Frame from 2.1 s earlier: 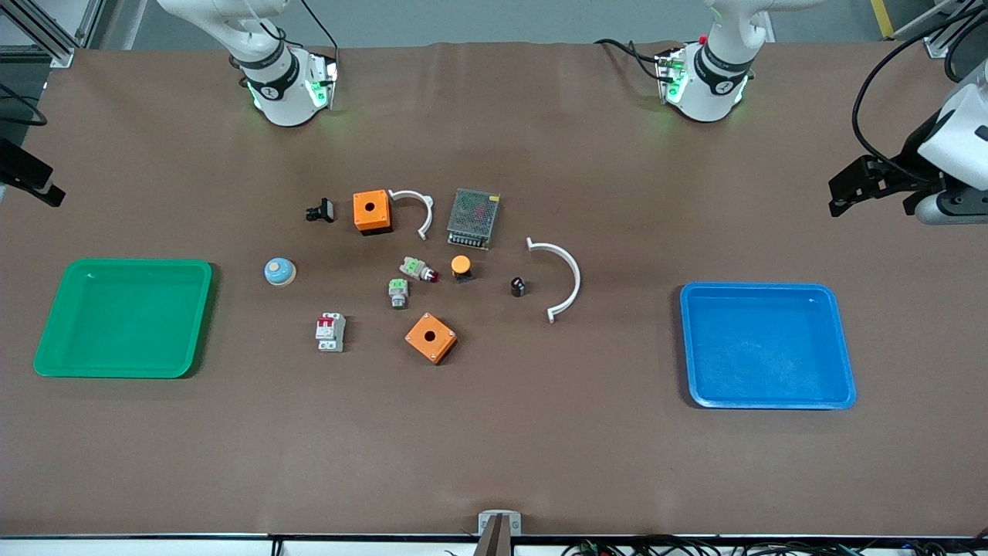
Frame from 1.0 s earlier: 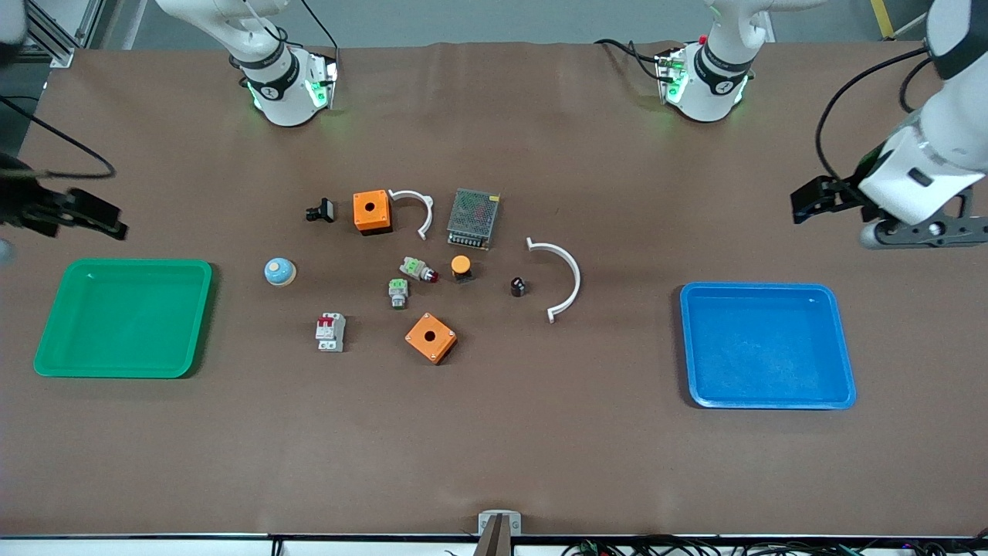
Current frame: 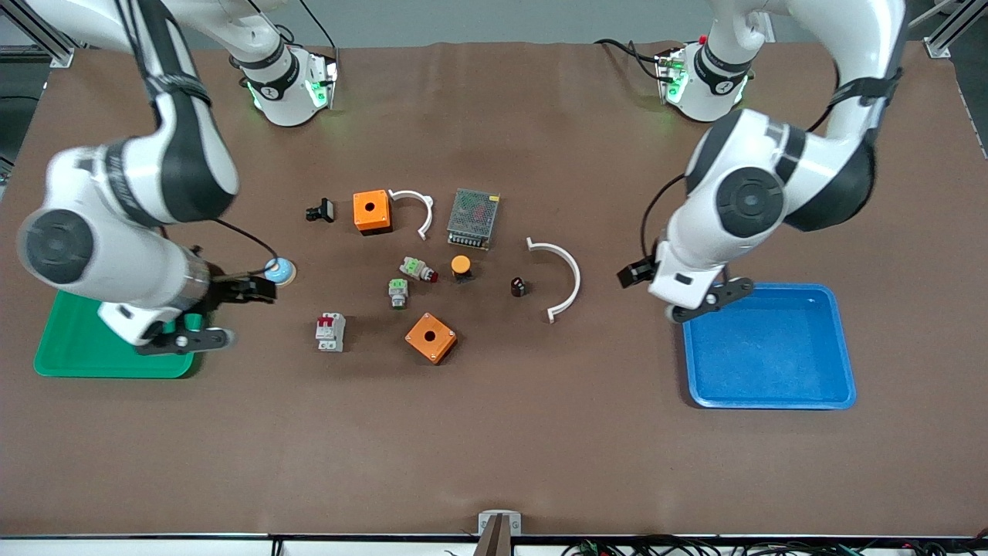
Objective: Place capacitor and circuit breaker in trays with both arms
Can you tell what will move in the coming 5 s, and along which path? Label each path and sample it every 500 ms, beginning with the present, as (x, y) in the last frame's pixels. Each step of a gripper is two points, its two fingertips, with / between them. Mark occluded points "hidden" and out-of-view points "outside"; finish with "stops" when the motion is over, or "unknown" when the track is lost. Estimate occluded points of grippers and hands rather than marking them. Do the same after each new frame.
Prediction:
white circuit breaker with red switches: (330, 332) (330, 332) (330, 332) (330, 332) (324, 336) (231, 321) (110, 303) (97, 308) (114, 315) stops
robot's left gripper: (629, 278)/(675, 259) (556, 288)/(593, 264) (515, 287)/(542, 266) (506, 288)/(526, 272) (510, 290)/(525, 278) (513, 298)/(524, 289) (573, 335)/(586, 325) (663, 362)/(677, 353) (717, 354)/(732, 346) (770, 352)/(786, 347) (786, 343)/(801, 341)
robot's right gripper: (219, 303)/(270, 298) (281, 317)/(325, 313) (304, 322)/(342, 319) (316, 327)/(336, 326) (315, 329)/(332, 328) (203, 312)/(222, 313) (77, 295)/(97, 294) (85, 304)/(103, 303) (96, 310)/(113, 309) stops

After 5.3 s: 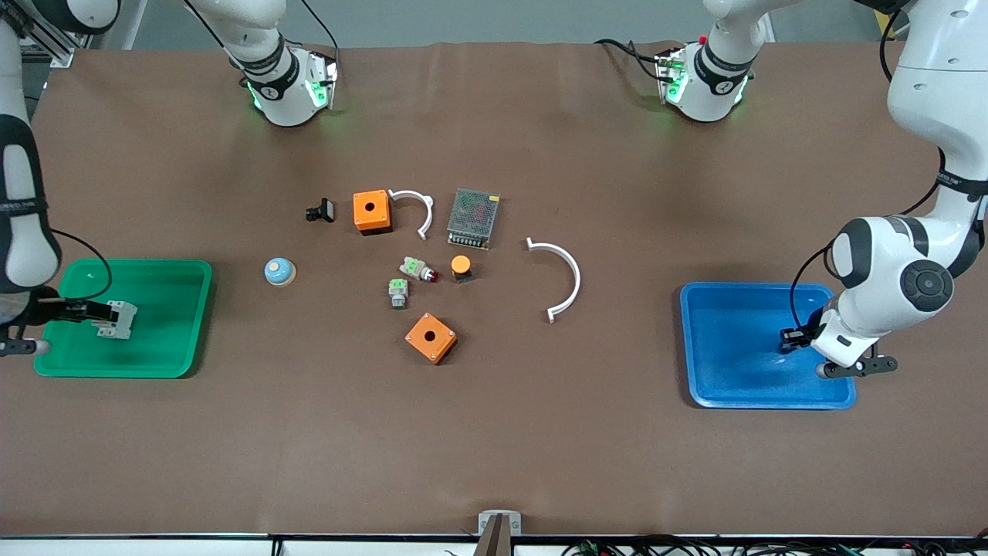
robot's left gripper: (788, 344)/(803, 342) (787, 361)/(825, 357) (829, 345)/(887, 340) (852, 276)/(922, 273) (835, 202)/(904, 202) (822, 188)/(889, 189) (841, 189)/(910, 187) (840, 191)/(910, 191) (836, 190)/(905, 193) (826, 191)/(893, 192) (820, 191)/(887, 190)
robot's right gripper: (82, 317)/(114, 317) (37, 270)/(86, 270) (76, 255)/(129, 253) (80, 246)/(134, 245) (36, 239)/(98, 239) (19, 238)/(85, 237) stops

